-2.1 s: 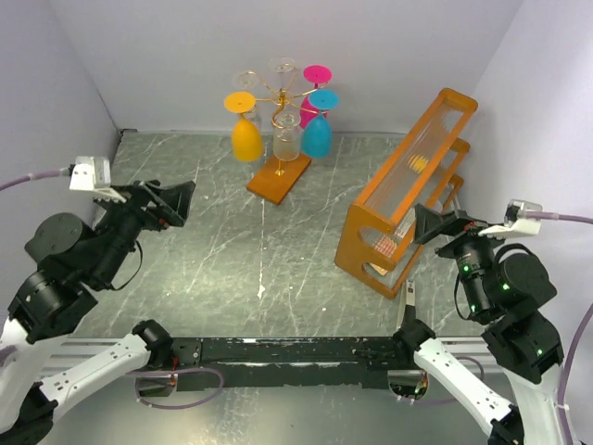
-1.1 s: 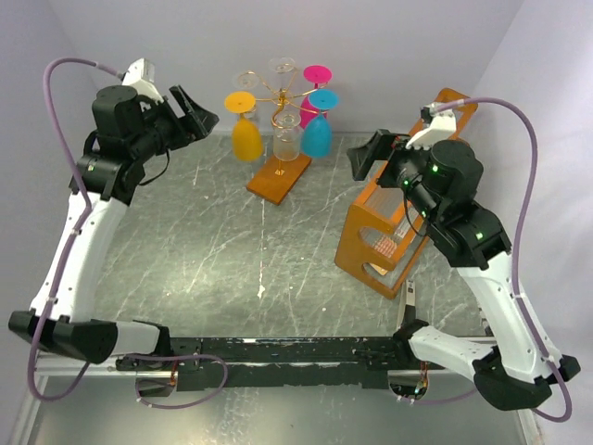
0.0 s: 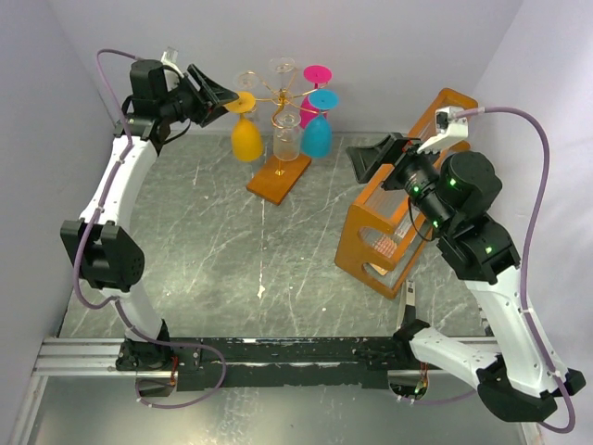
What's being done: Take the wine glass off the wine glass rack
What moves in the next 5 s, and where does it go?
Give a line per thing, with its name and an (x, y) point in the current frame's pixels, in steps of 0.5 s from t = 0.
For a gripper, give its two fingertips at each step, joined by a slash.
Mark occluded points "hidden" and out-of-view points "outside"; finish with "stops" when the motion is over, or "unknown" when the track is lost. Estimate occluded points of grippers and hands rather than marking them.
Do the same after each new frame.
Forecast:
yellow wine glass: (245, 131) (245, 128) (236, 126) (233, 123) (240, 120) (245, 121) (245, 132) (237, 158) (225, 193) (217, 212) (214, 221)
robot's left gripper: (227, 109)/(237, 96) (233, 110)/(238, 103) (235, 103)/(236, 102) (236, 99)/(236, 99) (239, 91)/(239, 91) (254, 94)/(254, 94) (252, 99)/(252, 99) (237, 137)/(237, 137) (230, 173)/(230, 173) (226, 188)/(226, 188) (225, 192)/(225, 192)
robot's right gripper: (350, 147)/(384, 148) (352, 148)/(387, 149) (355, 148)/(390, 151) (357, 148)/(392, 151) (360, 148)/(394, 151) (361, 148)/(395, 151) (358, 150)/(393, 152) (314, 170)/(343, 150) (239, 221)/(251, 188) (239, 213)/(248, 185) (232, 203)/(238, 184)

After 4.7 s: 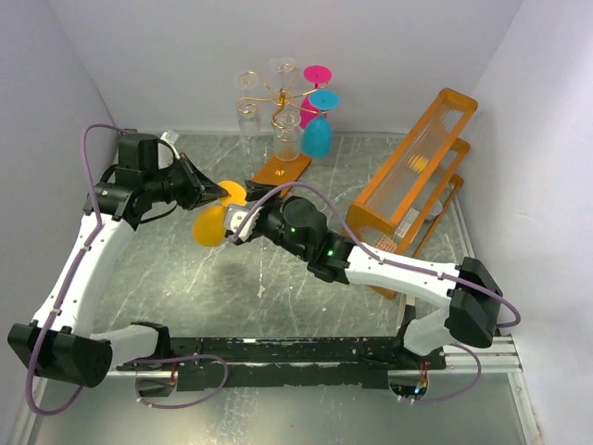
yellow wine glass: (216, 217) (213, 225) (209, 234) (227, 204) (237, 179) (234, 182) (207, 176) (162, 179) (142, 181) (137, 179) (136, 179)
robot's left gripper: (225, 192)/(225, 192) (223, 191)/(223, 191) (211, 189)/(228, 173) (177, 181)/(201, 167) (187, 196)/(201, 186) (207, 190)/(209, 188) (184, 181)/(184, 181) (143, 182)/(143, 182) (120, 175)/(120, 175) (113, 179)/(125, 174) (100, 164)/(121, 154)
robot's right gripper: (235, 206)/(244, 182) (231, 201)/(232, 198) (236, 203)/(236, 202) (278, 194)/(279, 194) (279, 182)/(280, 182) (275, 183)/(276, 183) (266, 179)/(291, 174) (270, 180)/(297, 174) (276, 179)/(303, 171) (283, 183)/(311, 174) (295, 182)/(324, 173)

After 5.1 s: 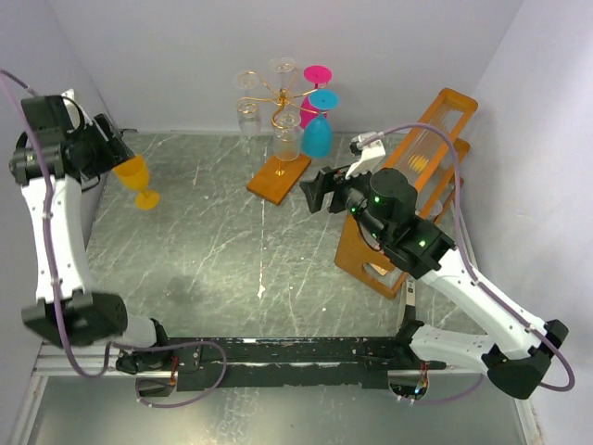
robot's left gripper: (111, 167)/(134, 154) (194, 151)/(210, 138) (213, 105)/(229, 91) (225, 89)/(239, 74) (237, 91)/(248, 78) (239, 90)/(248, 80) (239, 86)/(245, 79) (241, 83)/(243, 80) stops
robot's right gripper: (303, 181)/(332, 173) (318, 182)/(348, 174) (327, 180)/(359, 174) (336, 177)/(368, 173) (340, 177)/(372, 174) (341, 177)/(373, 174) stops

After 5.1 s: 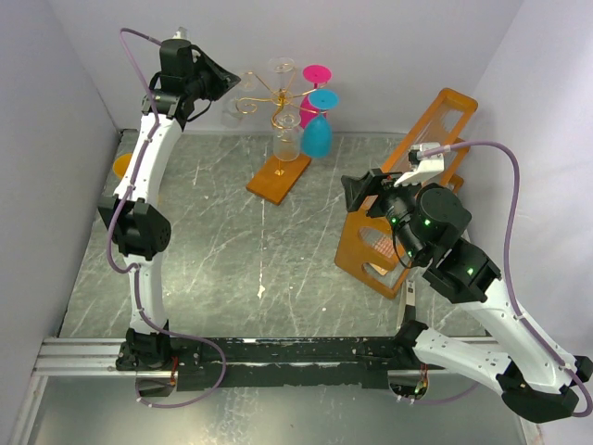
clear wine glass: (236, 105) (240, 103) (242, 99) (243, 95) (253, 103) (227, 110) (192, 145) (212, 210) (229, 243) (228, 251) (229, 252)
robot's left gripper: (240, 80)/(241, 79) (244, 77)/(245, 77) (239, 74)/(239, 73) (241, 62)/(241, 61) (253, 74)/(253, 74) (224, 72)/(224, 72) (180, 113)/(180, 113) (222, 194)/(222, 194) (236, 218)/(237, 218) (240, 223)/(240, 223) (236, 218)/(243, 213)
robot's right gripper: (345, 175)/(376, 173) (345, 175)/(376, 173) (346, 175)/(377, 173) (345, 175)/(376, 172) (345, 175)/(376, 173) (347, 175)/(378, 173) (322, 181)/(352, 172) (243, 242)/(254, 212) (244, 253)/(249, 230) (245, 239)/(247, 229) (248, 228)/(249, 227)

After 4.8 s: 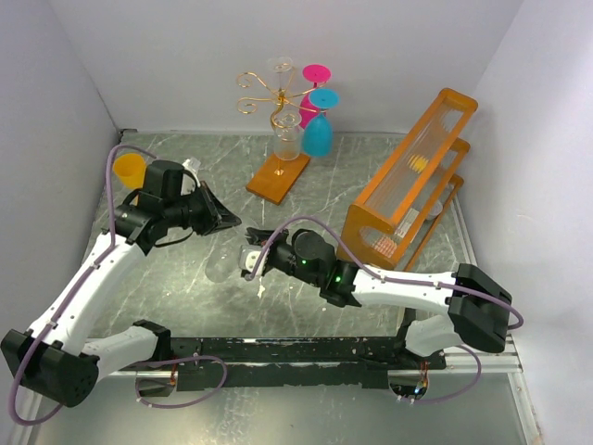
clear wine glass: (227, 257) (232, 243) (248, 180) (258, 172) (259, 171) (252, 173) (208, 187) (152, 205) (128, 208) (121, 209) (120, 210)
robot's left gripper: (239, 221)/(239, 221) (224, 196)/(243, 187) (175, 169)/(196, 165) (206, 171)/(221, 166) (222, 175)/(229, 172) (229, 176)/(229, 176) (191, 186)/(192, 186) (124, 208)/(124, 208) (106, 211)/(106, 211) (104, 208)/(104, 208) (98, 209)/(106, 206)
robot's right gripper: (246, 231)/(247, 230) (262, 223)/(263, 222) (310, 162)/(311, 162) (308, 165)/(309, 164) (308, 164)/(309, 164) (298, 170)/(314, 163) (302, 168)/(333, 157) (305, 169)/(338, 156) (307, 176)/(340, 160) (319, 178)/(352, 163) (317, 180)/(350, 165)

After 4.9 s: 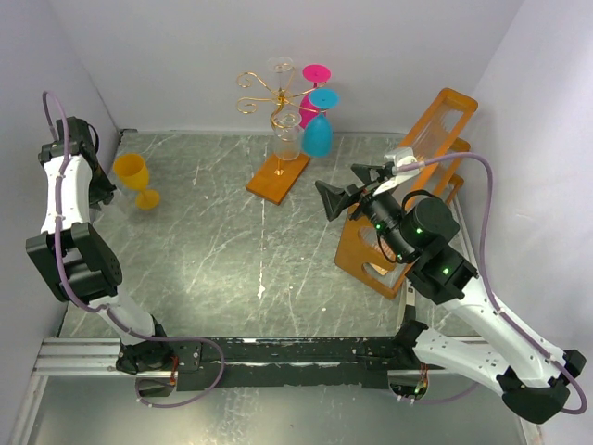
robot's left gripper: (100, 209)/(105, 207) (83, 199)/(102, 189) (103, 175)/(127, 162) (182, 205)/(198, 197) (194, 209)/(209, 204) stops
robot's right gripper: (318, 180)/(351, 164) (317, 180)/(350, 165) (312, 163)/(346, 151) (289, 129)/(319, 126) (289, 118)/(310, 120) (291, 111)/(307, 115) (289, 113)/(303, 117) (291, 112)/(295, 114) (292, 112)/(294, 114) (293, 110)/(295, 112) (290, 115)/(291, 116)

